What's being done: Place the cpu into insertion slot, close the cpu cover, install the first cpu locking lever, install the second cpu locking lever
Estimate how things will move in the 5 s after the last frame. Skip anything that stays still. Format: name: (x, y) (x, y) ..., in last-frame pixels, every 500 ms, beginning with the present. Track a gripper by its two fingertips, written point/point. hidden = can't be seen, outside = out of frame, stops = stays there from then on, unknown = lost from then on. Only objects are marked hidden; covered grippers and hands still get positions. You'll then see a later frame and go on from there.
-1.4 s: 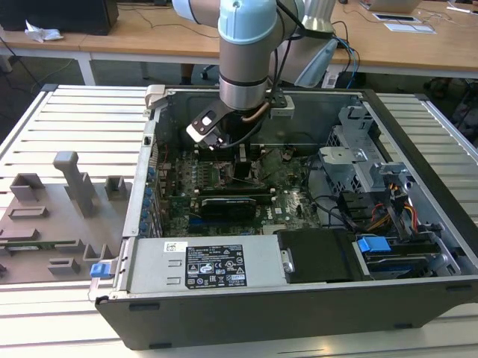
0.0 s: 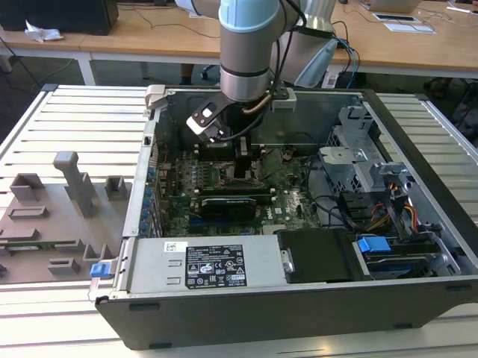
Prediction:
gripper: (240, 178)/(238, 161) (240, 173)/(238, 162) (239, 161)/(239, 161) (240, 155)/(240, 155) (241, 148)/(241, 148) (241, 142)/(241, 142) (241, 141)/(241, 141) (241, 141)/(241, 141) (241, 141)/(241, 141) (242, 141)/(242, 141) (253, 141)/(252, 141)

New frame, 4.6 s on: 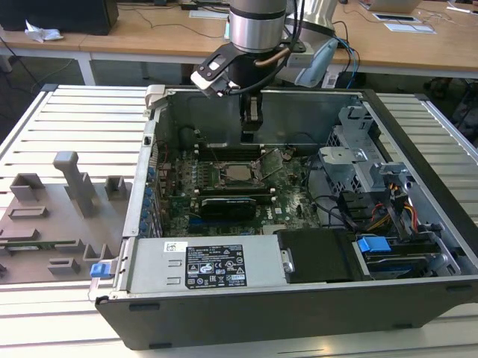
gripper: (243, 141)/(243, 141) (254, 141)/(254, 141) (267, 141)/(267, 141) (284, 141)/(284, 141) (293, 141)/(293, 141) (297, 142)/(297, 142) (296, 145)/(296, 145) (295, 148)/(295, 148) (295, 150)/(295, 150) stops

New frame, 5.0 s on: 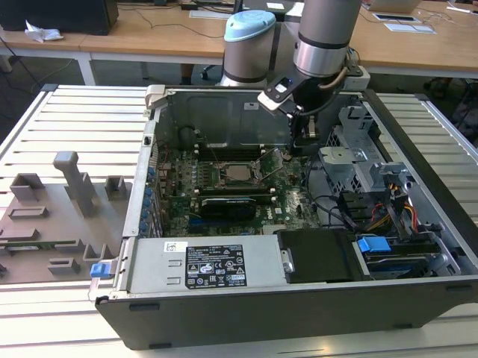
metal CPU socket cover: (269, 163) (269, 163) (268, 162) (266, 161) (264, 161) (262, 160) (261, 160) (260, 160) (259, 160) (258, 160) (251, 164)
thin metal locking lever: (272, 174) (272, 174) (271, 173) (269, 172) (267, 171) (265, 171) (264, 170) (263, 170) (261, 170) (260, 169) (254, 172)
gripper: (294, 153)/(294, 153) (293, 157)/(293, 157) (288, 158)/(288, 158) (282, 159)/(282, 159) (278, 159)/(278, 159) (277, 159)/(277, 159) (276, 159)/(276, 159) (273, 159)/(273, 159) (271, 159)/(271, 159) (269, 159)/(269, 159) (266, 159)/(266, 159)

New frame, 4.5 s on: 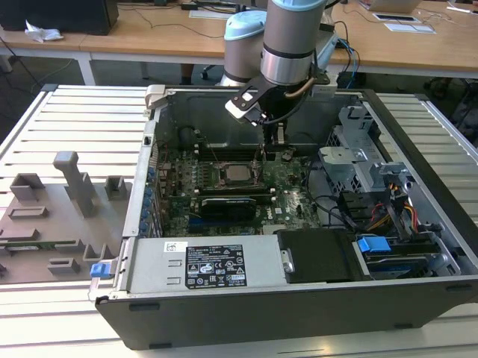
metal CPU socket cover: (258, 160) (251, 164) (245, 169) (238, 173) stops
thin metal locking lever: (260, 169) (254, 172) (249, 175) (243, 177) (240, 181) stops
gripper: (269, 159)/(269, 159) (266, 159)/(266, 159) (264, 159)/(264, 159) (261, 159)/(261, 159) (259, 159)/(259, 159) (255, 160)/(255, 159) (250, 160)/(250, 160) (247, 160)/(247, 160) (244, 160)/(244, 160) (242, 162)/(242, 162) (237, 165)/(237, 165)

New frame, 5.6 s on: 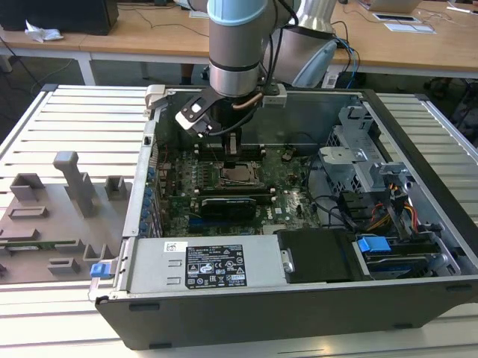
gripper: (231, 167)/(231, 167) (227, 170)/(227, 169) (224, 171)/(224, 171) (224, 172)/(224, 172) (227, 173)/(227, 172) (229, 170)/(229, 169) (235, 172)/(235, 171) (246, 173)/(246, 173) (248, 169)/(247, 169) (248, 165)/(248, 164) (248, 161)/(248, 161)

